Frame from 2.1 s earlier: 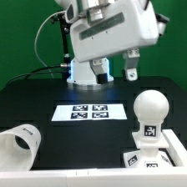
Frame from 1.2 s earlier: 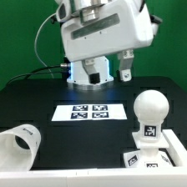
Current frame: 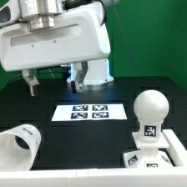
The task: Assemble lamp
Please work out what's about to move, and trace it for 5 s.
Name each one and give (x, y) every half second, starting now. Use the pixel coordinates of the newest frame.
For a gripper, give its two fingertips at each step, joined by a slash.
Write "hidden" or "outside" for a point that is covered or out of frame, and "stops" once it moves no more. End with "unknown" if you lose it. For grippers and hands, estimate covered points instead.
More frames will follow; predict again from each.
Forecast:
gripper: (42, 94)/(74, 91) (43, 98)/(79, 95) (14, 108)/(58, 107) (13, 112)/(56, 111) (20, 115)/(62, 113) (18, 119)/(58, 116) (11, 128)/(52, 126) (9, 133)/(48, 131) (12, 139)/(50, 139) (16, 140)/(53, 141) (23, 144)/(57, 146)

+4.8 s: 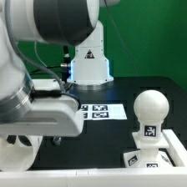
white lamp shade: (19, 147) (19, 146) (19, 145) (25, 137) (25, 136) (27, 134) (27, 134) (30, 123) (31, 117) (30, 110) (27, 107)
gripper: (16, 141)/(52, 142) (24, 145)/(59, 147) (23, 145)/(58, 147) (27, 136)/(58, 141) (26, 137)/(56, 142) (38, 139)/(43, 140) (39, 139)/(41, 139) (40, 127)/(42, 128) (40, 122)/(42, 122) (41, 106)/(43, 107) (39, 107)/(41, 107)

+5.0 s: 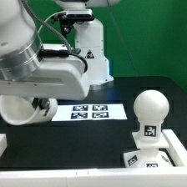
white lamp shade: (27, 107) (34, 95) (28, 106) (30, 110) (33, 113) (35, 116) (34, 118) (35, 120) (37, 121) (35, 122) (35, 122)
gripper: (39, 107)/(41, 107) (51, 87)/(53, 87) (44, 92)/(46, 92) (52, 89)/(54, 90) (54, 94)/(56, 94) (55, 100)/(57, 100) (57, 97)/(59, 97) (45, 110)/(47, 110) (58, 113)/(60, 113) (54, 112)/(62, 114) (43, 111)/(73, 116)

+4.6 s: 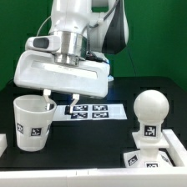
white lamp shade: (34, 122) (36, 122) (37, 123) (38, 123) (38, 123) (45, 122) (60, 120) (65, 120) (65, 120) (65, 118) (66, 115)
gripper: (51, 112)/(65, 114) (44, 111)/(75, 115) (50, 105)/(82, 106) (48, 104)/(81, 104) (51, 103)/(84, 100) (57, 106)/(89, 104) (81, 111)/(113, 110) (76, 110)/(107, 109) (69, 106)/(100, 105) (70, 103)/(97, 103) (73, 96)/(101, 97)

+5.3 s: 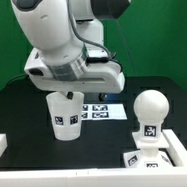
white lamp shade: (66, 115) (68, 114) (70, 113) (68, 113) (64, 112) (53, 116) (56, 125) (53, 130) (47, 129) stops
gripper: (72, 98)/(100, 99) (80, 99)/(92, 99) (86, 98)/(88, 98) (85, 94)/(87, 94) (82, 97)/(84, 97) (72, 108)/(74, 108) (74, 118)/(76, 118) (68, 117)/(81, 119) (60, 117)/(89, 119) (60, 116)/(90, 119) (72, 103)/(102, 104)

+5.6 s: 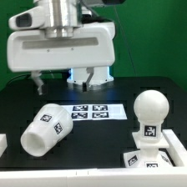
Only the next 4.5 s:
gripper: (46, 93)/(82, 91) (45, 97)/(80, 95) (35, 101)/(71, 98) (38, 102)/(74, 98) (29, 110)/(64, 109) (29, 112)/(63, 111) (31, 127)/(66, 127) (28, 134)/(64, 133) (27, 145)/(60, 145) (35, 135)/(66, 138)

